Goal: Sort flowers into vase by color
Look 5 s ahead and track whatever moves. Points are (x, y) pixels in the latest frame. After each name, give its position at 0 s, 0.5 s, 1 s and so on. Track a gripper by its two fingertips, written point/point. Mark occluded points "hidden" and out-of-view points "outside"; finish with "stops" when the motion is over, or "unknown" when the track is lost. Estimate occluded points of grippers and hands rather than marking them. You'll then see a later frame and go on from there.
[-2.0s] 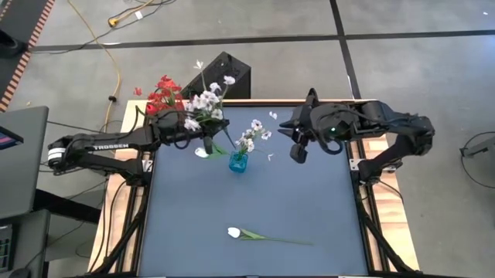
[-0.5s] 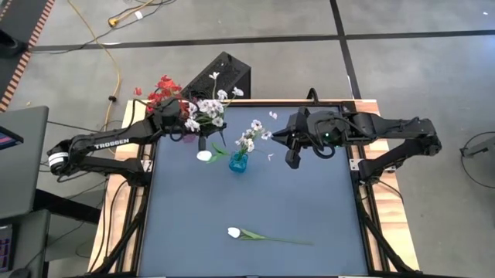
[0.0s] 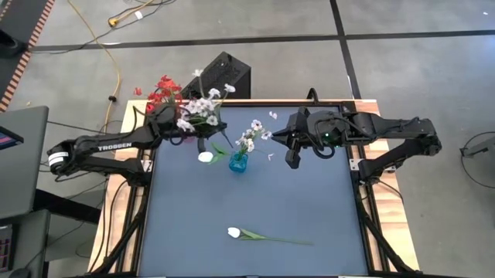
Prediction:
white blossom sprig: (205, 110) (202, 110) (207, 113) (213, 116) (218, 122) (221, 126) (221, 127) (221, 130) (221, 134) stops
robot's left gripper: (227, 126)/(227, 126) (226, 127)/(226, 127) (227, 129)/(227, 129) (231, 133)/(231, 133) (235, 139)/(235, 139) (235, 143)/(235, 143) (237, 142)/(237, 143) (236, 140)/(237, 144) (234, 145)/(234, 149) (224, 141)/(225, 149) (210, 136)/(213, 147)

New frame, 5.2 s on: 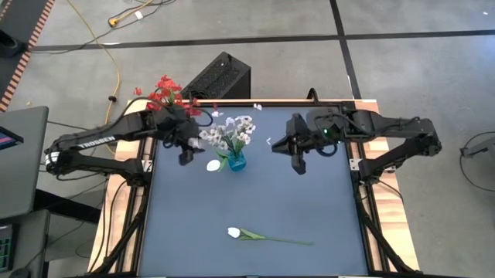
white tulip: (257, 236) (257, 236) (257, 236) (257, 236) (257, 236) (257, 236) (257, 236) (257, 236) (258, 226) (253, 173) (256, 142)
robot's left gripper: (205, 138)/(206, 149) (189, 159)/(188, 170) (183, 161)/(179, 173) (188, 163)/(183, 175) (190, 165)/(184, 177) (191, 164)/(186, 176) (191, 164)/(186, 176) (191, 164)/(186, 176) (191, 164)/(186, 176) (196, 162)/(191, 174) (198, 157)/(195, 169)
robot's right gripper: (272, 150)/(272, 147) (267, 197)/(266, 194) (258, 232)/(258, 225) (267, 250)/(269, 239) (271, 252)/(273, 244) (269, 241)/(271, 231) (268, 242)/(269, 233) (271, 245)/(272, 239) (271, 238)/(271, 238) (262, 189)/(262, 189) (247, 151)/(247, 151)

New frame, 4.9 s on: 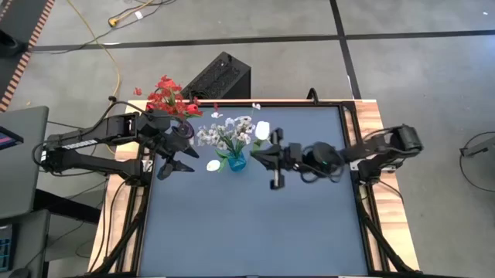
white tulip: (258, 143) (248, 141) (240, 139) (236, 141) (234, 142) (232, 143) (231, 145) stops
robot's left gripper: (198, 159)/(194, 172) (199, 152)/(198, 163) (201, 148)/(202, 159) (202, 148)/(202, 159) (202, 148)/(202, 159) (202, 148)/(202, 159) (202, 149)/(202, 160) (198, 159)/(196, 169) (184, 142)/(182, 155) (190, 157)/(186, 168) (196, 164)/(195, 172)
robot's right gripper: (252, 155)/(252, 155) (241, 144)/(241, 144) (238, 146)/(238, 146) (236, 145)/(236, 145) (234, 149)/(234, 149) (233, 149)/(233, 147) (234, 153)/(234, 147) (253, 161)/(253, 151) (271, 160)/(270, 151) (277, 168)/(277, 166) (277, 166)/(277, 166)

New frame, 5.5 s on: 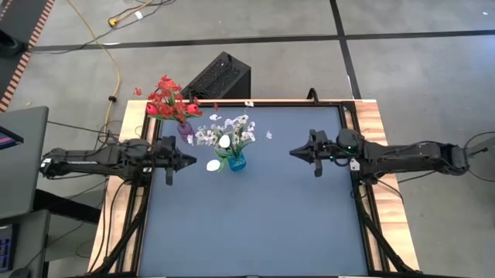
robot's right gripper: (289, 153)/(288, 153) (296, 154)/(296, 154) (296, 156)/(296, 156) (301, 151)/(301, 150) (302, 150)/(302, 149) (304, 146)/(304, 145) stops

